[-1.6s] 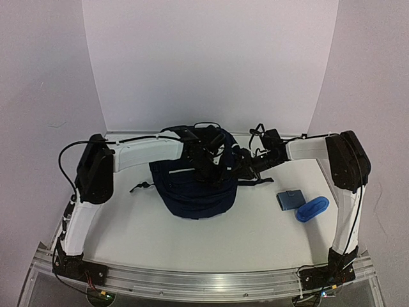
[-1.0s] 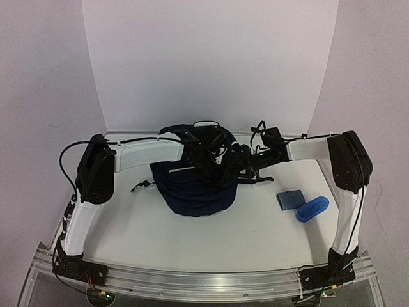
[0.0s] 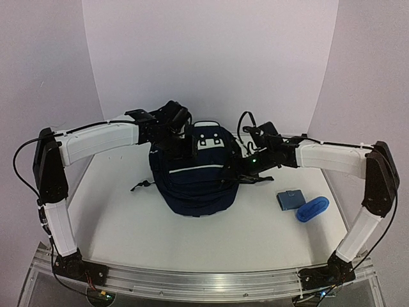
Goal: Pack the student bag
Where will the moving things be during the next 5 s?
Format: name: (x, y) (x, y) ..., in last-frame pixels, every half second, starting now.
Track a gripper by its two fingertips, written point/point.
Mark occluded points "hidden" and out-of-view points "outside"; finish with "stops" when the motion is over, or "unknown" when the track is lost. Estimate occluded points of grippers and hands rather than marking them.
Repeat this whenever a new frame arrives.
navy backpack: (197, 168) (197, 168) (197, 168) (197, 168) (197, 168) (193, 171) (189, 172) (184, 175) (184, 179) (176, 179) (171, 178)
left gripper: (176, 159)/(195, 158) (178, 170)/(194, 167) (179, 182)/(192, 177) (182, 191)/(191, 185) (188, 189)/(193, 186) (182, 190)/(185, 189) (168, 188)/(172, 186) (158, 190)/(161, 188) (152, 192)/(155, 191) (142, 196)/(145, 194) (140, 192)/(148, 186)
right gripper: (222, 177)/(224, 181) (221, 179)/(223, 183) (220, 181)/(222, 185) (219, 183)/(221, 186) (219, 182)/(221, 186) (220, 181)/(222, 184) (222, 169)/(224, 172) (222, 174)/(224, 177) (216, 183)/(218, 186) (212, 157)/(215, 161) (201, 138)/(206, 140)

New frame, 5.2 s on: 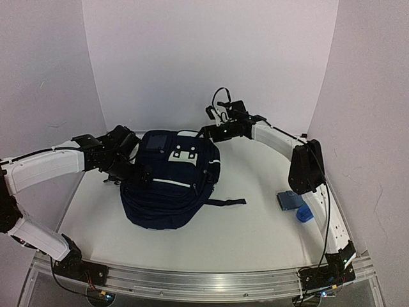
navy backpack: (171, 178) (172, 179) (174, 179) (174, 180) (177, 182) (181, 185) (186, 185) (192, 184) stops
left gripper: (142, 188)/(152, 180) (134, 176)/(150, 168) (127, 165)/(148, 157) (133, 167)/(155, 158) (178, 170)/(194, 169) (193, 180)/(200, 181) (184, 179)/(188, 179) (171, 173)/(175, 173) (166, 172)/(175, 170) (164, 172)/(180, 166) (160, 164)/(181, 159)
right gripper: (196, 137)/(201, 138) (206, 154)/(212, 155) (216, 170)/(222, 172) (212, 169)/(217, 172) (217, 174)/(219, 176) (223, 177)/(225, 179) (230, 176)/(231, 178) (236, 174)/(237, 176) (252, 179)/(254, 181) (276, 188)/(278, 190) (289, 188)/(291, 190)

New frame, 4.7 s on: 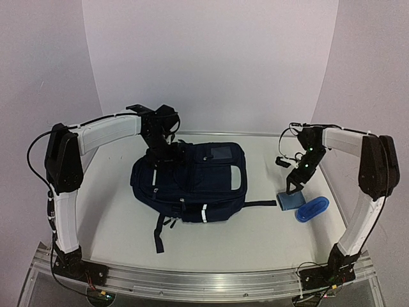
teal blue wallet: (291, 200) (287, 192) (283, 184) (261, 118) (243, 102) (236, 102) (234, 119) (232, 117) (227, 114) (223, 113) (222, 111)
left gripper: (164, 171)/(182, 165) (157, 158)/(181, 153) (151, 145)/(180, 142) (200, 125)/(207, 123) (219, 118)/(222, 115) (209, 112)/(218, 106) (192, 118)/(207, 101) (204, 136)/(214, 112) (210, 130)/(216, 108) (213, 123)/(216, 104) (215, 122)/(216, 108)
right gripper: (287, 192)/(289, 194) (290, 184)/(292, 186) (293, 177)/(295, 178) (275, 115)/(276, 117) (260, 100)/(260, 102) (254, 101)/(255, 104) (252, 114)/(252, 117) (249, 112)/(249, 116) (244, 108)/(243, 112) (240, 107)/(239, 111) (239, 108)/(238, 112)

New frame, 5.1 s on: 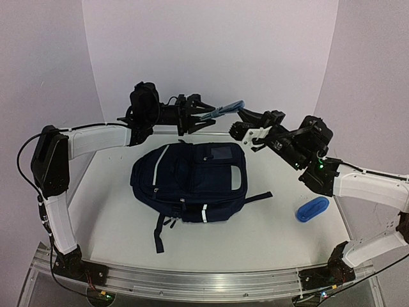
navy backpack: (191, 182) (191, 182) (191, 182) (191, 182) (191, 182) (193, 182) (196, 181) (201, 180) stops
teal blue wallet: (222, 111) (206, 133) (190, 156) (179, 167) (172, 171) (172, 170) (179, 171) (183, 169) (187, 167) (190, 164) (193, 162)
left gripper: (215, 122)/(216, 109) (199, 137)/(201, 129) (184, 152)/(186, 148) (172, 160)/(175, 159) (165, 165)/(168, 163) (165, 165)/(167, 164) (171, 166)/(174, 164) (176, 165)/(178, 163) (179, 161)/(182, 160) (183, 158)/(186, 156) (187, 155)/(190, 153)
right gripper: (238, 108)/(238, 113) (230, 127)/(231, 132) (221, 146)/(225, 151) (207, 157)/(213, 162) (197, 167)/(204, 171) (216, 182)/(221, 186) (229, 174)/(233, 178) (232, 171)/(236, 175) (237, 171)/(241, 175) (242, 174)/(245, 177) (247, 176)/(248, 179)

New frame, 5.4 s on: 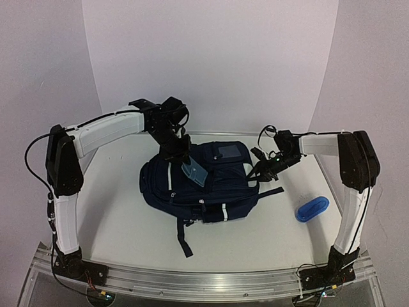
teal blue wallet: (194, 171) (197, 173) (198, 172) (199, 173) (199, 171) (200, 171) (202, 173) (202, 174) (201, 174) (198, 173) (198, 173)
left gripper: (188, 165)/(191, 163) (191, 167)/(194, 165) (191, 169)/(194, 167) (194, 171)/(198, 168) (196, 171)/(200, 169) (196, 170)/(200, 168) (200, 175)/(204, 173) (199, 176)/(203, 175) (196, 177)/(200, 176) stops

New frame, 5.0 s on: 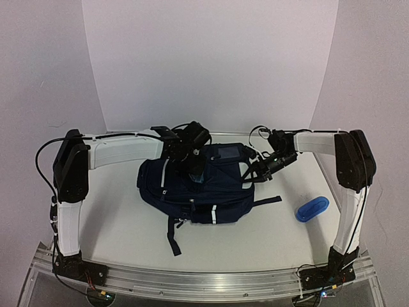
left gripper: (194, 175)/(198, 174) (196, 175)/(199, 173) (193, 173)/(202, 170) (187, 169)/(207, 164) (191, 170)/(212, 166) (195, 175)/(219, 170) (179, 177)/(205, 170) (152, 176)/(176, 168) (172, 179)/(187, 173) (185, 175)/(195, 172) (199, 175)/(203, 172)
right gripper: (240, 180)/(242, 182) (241, 181)/(242, 184) (240, 182)/(242, 184) (240, 184)/(244, 186) (240, 185)/(245, 187) (241, 184)/(247, 188) (243, 173)/(248, 178) (238, 158)/(243, 163) (211, 177)/(217, 180) (209, 174)/(214, 177) (208, 169)/(213, 172)

